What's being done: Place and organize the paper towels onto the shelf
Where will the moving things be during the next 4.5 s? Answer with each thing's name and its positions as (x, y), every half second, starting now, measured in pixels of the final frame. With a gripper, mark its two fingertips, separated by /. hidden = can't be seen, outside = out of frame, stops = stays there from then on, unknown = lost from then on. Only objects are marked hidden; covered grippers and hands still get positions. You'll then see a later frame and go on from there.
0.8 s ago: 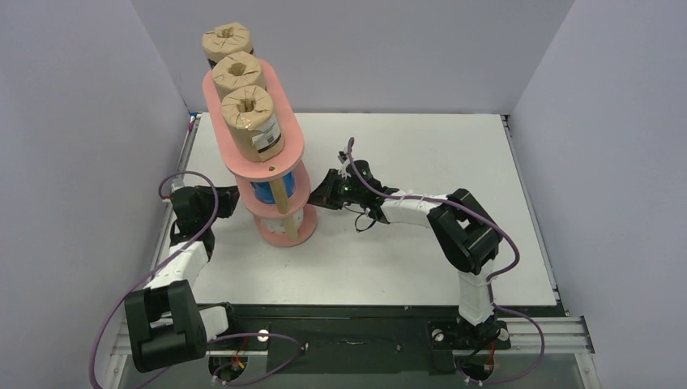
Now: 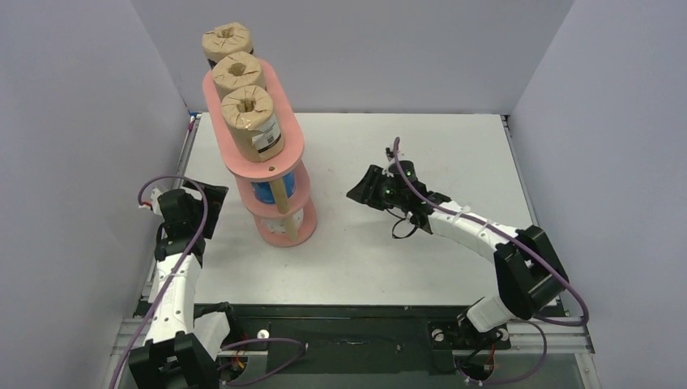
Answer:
brown-wrapped paper roll: (252, 122) (252, 122) (252, 122) (252, 122) (254, 122) (256, 122) (262, 120) (267, 118) stops
robot's left gripper: (215, 215)/(224, 187) (201, 226)/(213, 197) (188, 227)/(206, 200) (197, 215)/(226, 201) (210, 205)/(239, 196) (215, 199)/(244, 193) (218, 199)/(248, 193) stops
robot's right gripper: (349, 194)/(358, 197) (393, 181)/(411, 190) (423, 178)/(447, 193) (427, 189)/(454, 203) (430, 191)/(458, 204) (431, 183)/(460, 196) (460, 189)/(490, 204) (469, 195)/(499, 210) stops

